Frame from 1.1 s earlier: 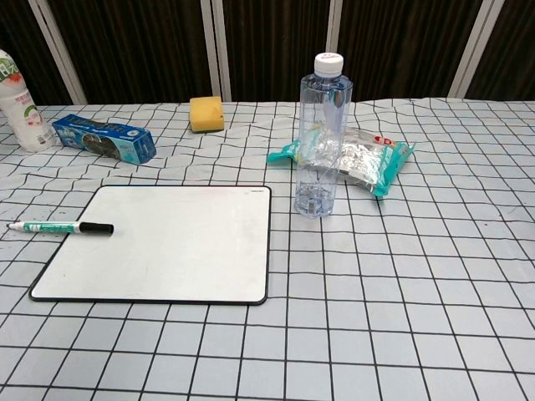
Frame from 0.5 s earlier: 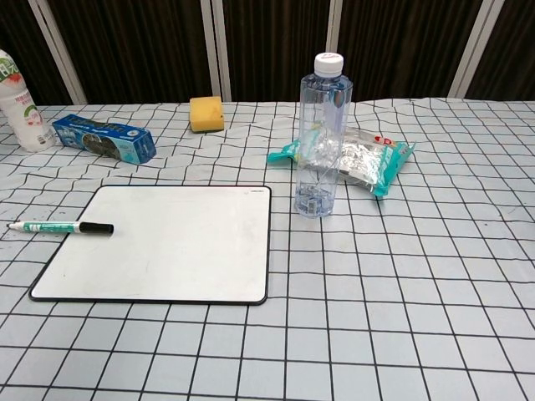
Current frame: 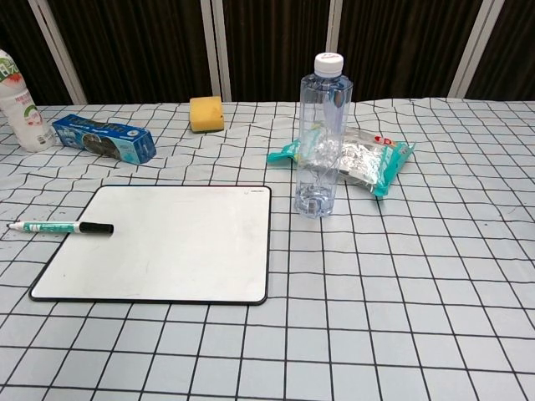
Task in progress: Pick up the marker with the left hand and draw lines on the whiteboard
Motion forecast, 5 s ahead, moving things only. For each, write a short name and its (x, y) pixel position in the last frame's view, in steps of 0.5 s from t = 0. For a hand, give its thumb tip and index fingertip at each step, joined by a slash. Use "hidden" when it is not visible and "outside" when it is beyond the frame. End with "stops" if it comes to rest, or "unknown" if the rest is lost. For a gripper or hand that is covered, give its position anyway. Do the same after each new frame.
green and white marker with black cap: (60, 227) (61, 227) (66, 225) (68, 225) (77, 200) (119, 174) (187, 176) (212, 185) (196, 169) (192, 149) (219, 168)
left robot hand with orange thumb: outside (11, 227)/(19, 202) (48, 233)/(58, 212) (65, 235)/(72, 218) (76, 211)/(79, 194) (119, 186)/(116, 167) (189, 187)/(183, 168) (213, 196)/(208, 177) (197, 179)/(193, 161) (193, 160)/(188, 141) (220, 178)/(215, 159)

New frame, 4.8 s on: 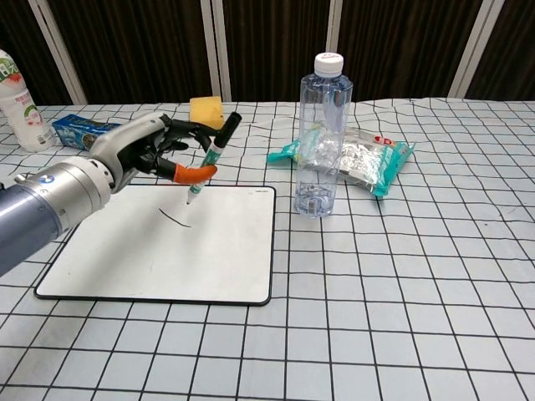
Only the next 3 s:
green and white marker with black cap: (213, 159) (227, 181) (214, 195) (168, 189) (110, 141) (67, 145) (54, 194)
left robot hand with orange thumb: (215, 170)/(209, 150) (229, 191)/(223, 172) (215, 205)/(210, 186) (169, 200)/(163, 179) (113, 153)/(105, 129) (71, 155)/(70, 135) (58, 205)/(59, 186)

